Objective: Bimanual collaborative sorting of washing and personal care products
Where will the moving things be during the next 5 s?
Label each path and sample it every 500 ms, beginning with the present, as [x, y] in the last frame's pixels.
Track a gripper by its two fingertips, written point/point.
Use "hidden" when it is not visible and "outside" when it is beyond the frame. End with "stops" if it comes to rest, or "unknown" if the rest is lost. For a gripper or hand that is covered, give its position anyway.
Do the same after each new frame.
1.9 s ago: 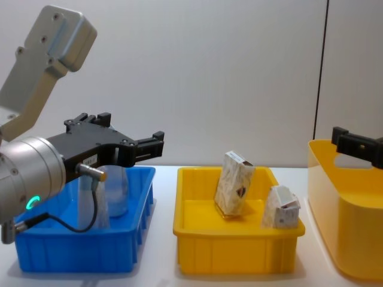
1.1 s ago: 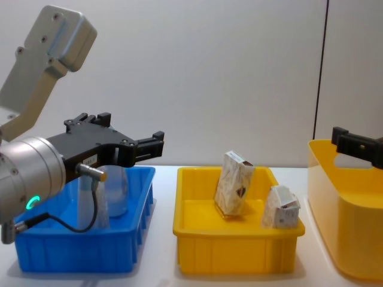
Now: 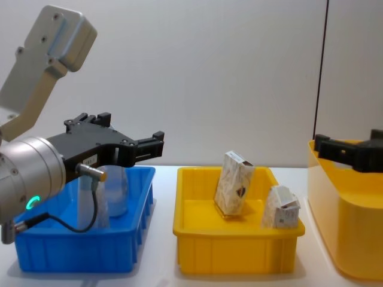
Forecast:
white patterned carton: [279, 219] [279, 219] [279, 219] [279, 219] [279, 219] [279, 219] [271, 218] [266, 211] [262, 201] [267, 163] [302, 117]
right gripper: [318, 143]/[375, 137] [287, 163]/[342, 160] [270, 179]/[323, 176] [255, 192]/[306, 190] [248, 199]/[300, 195] [247, 205]/[296, 199] [254, 206]/[283, 202] [255, 198]/[278, 195] [253, 188]/[275, 185] [258, 151]/[281, 150] [294, 108]/[316, 106]

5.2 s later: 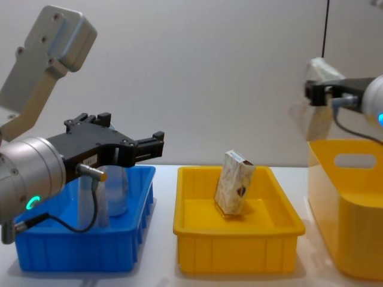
white patterned carton: [316, 99] [372, 111] [382, 157] hidden hidden hidden hidden hidden hidden hidden hidden
left gripper: [159, 142]/[105, 120] [159, 142]/[105, 120] [159, 142]/[105, 120] [159, 142]/[105, 120] [159, 142]/[105, 120] [148, 138]/[93, 115] [130, 137]/[74, 120] [123, 151]/[69, 136] [116, 165]/[63, 152] [109, 177]/[63, 166] [103, 185]/[70, 177]
right gripper: [308, 90]/[330, 89] [365, 98]/[382, 96] outside [370, 134]/[382, 129] [358, 118]/[382, 115] [352, 108]/[382, 106] [350, 105]/[382, 102] stops

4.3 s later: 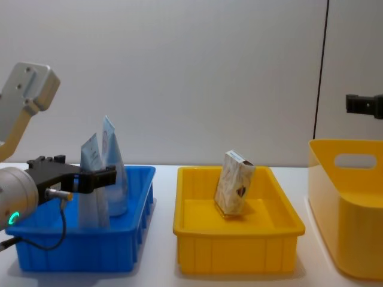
blue and white cleanser tube: [93, 193] [89, 193] [85, 193] [82, 192] [86, 169] [97, 122] [130, 88] [176, 68] [193, 63] [204, 62] [214, 61]
left gripper: [112, 174]/[60, 162] [105, 182]/[67, 172] [99, 190]/[74, 183] [94, 193]/[78, 188] [96, 169]/[81, 165] [108, 123]/[93, 120] [142, 89]/[127, 86] [187, 66]/[173, 63] [205, 61]/[190, 58] [216, 59]/[201, 57] [226, 58]/[211, 56]
right gripper: [349, 103]/[382, 101] [349, 103]/[382, 101] [349, 103]/[382, 101] [349, 103]/[382, 101] [349, 103]/[382, 101] [349, 103]/[382, 101] [349, 103]/[382, 101] [349, 103]/[382, 101] [328, 106]/[363, 99] [300, 110]/[338, 96] [273, 113]/[314, 94]

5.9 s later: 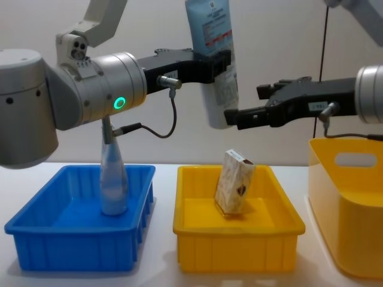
blue and white cleanser tube: [215, 60] [215, 60] [215, 60] [216, 63] [216, 65] [218, 67] [231, 63] [259, 58] [300, 57] [341, 105] [376, 186]
left gripper: [227, 58]/[212, 56] [227, 58]/[212, 56] [227, 58]/[212, 56] [230, 58]/[209, 55] [233, 58]/[206, 54] [238, 60]/[200, 52] [242, 61]/[194, 51] stops
right gripper: [229, 117]/[261, 92] [221, 115]/[251, 89] [214, 112]/[244, 85] [211, 111]/[236, 88] [209, 109]/[228, 91] [209, 105]/[222, 92] [223, 95]/[232, 87] [250, 87]/[259, 82] [292, 84]/[302, 80] [335, 97]/[342, 92] [375, 118]/[376, 111]

